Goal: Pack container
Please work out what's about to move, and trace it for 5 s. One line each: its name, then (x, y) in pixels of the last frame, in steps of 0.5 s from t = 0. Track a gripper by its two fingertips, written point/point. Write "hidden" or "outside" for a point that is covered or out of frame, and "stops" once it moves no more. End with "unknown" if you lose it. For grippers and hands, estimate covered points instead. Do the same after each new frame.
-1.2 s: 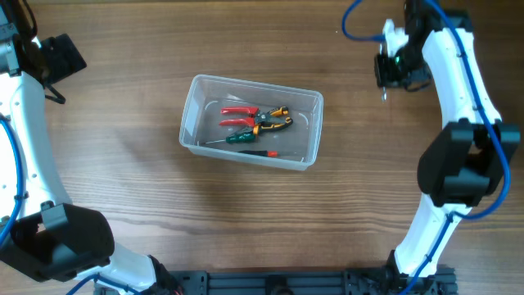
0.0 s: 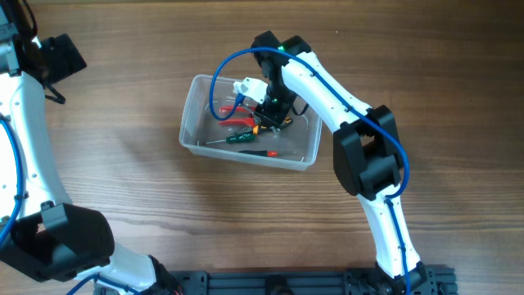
robot's left gripper: (24, 81)/(70, 60) (24, 81)/(70, 60) (24, 81)/(70, 60) (24, 81)/(70, 60) (24, 81)/(70, 60) (24, 81)/(70, 60) (24, 81)/(70, 60) (24, 81)/(70, 60) (24, 81)/(70, 60) (24, 81)/(70, 60) (11, 46)/(61, 23)
robot's right gripper: (266, 127)/(267, 125) (261, 123)/(267, 114) (356, 32)/(394, 25) (356, 27)/(401, 20) (364, 17)/(414, 8) (404, 76)/(472, 61) (377, 146)/(424, 140) (365, 154)/(407, 147) stops

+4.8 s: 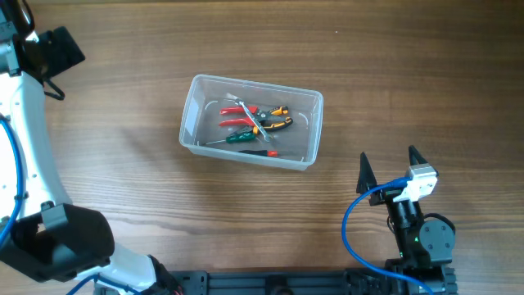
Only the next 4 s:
robot's left gripper: (23, 71)/(68, 49) outside/(21, 37) (65, 136)/(122, 127) (122, 156)/(167, 155) (130, 162)/(173, 161) (137, 170)/(178, 168) stops

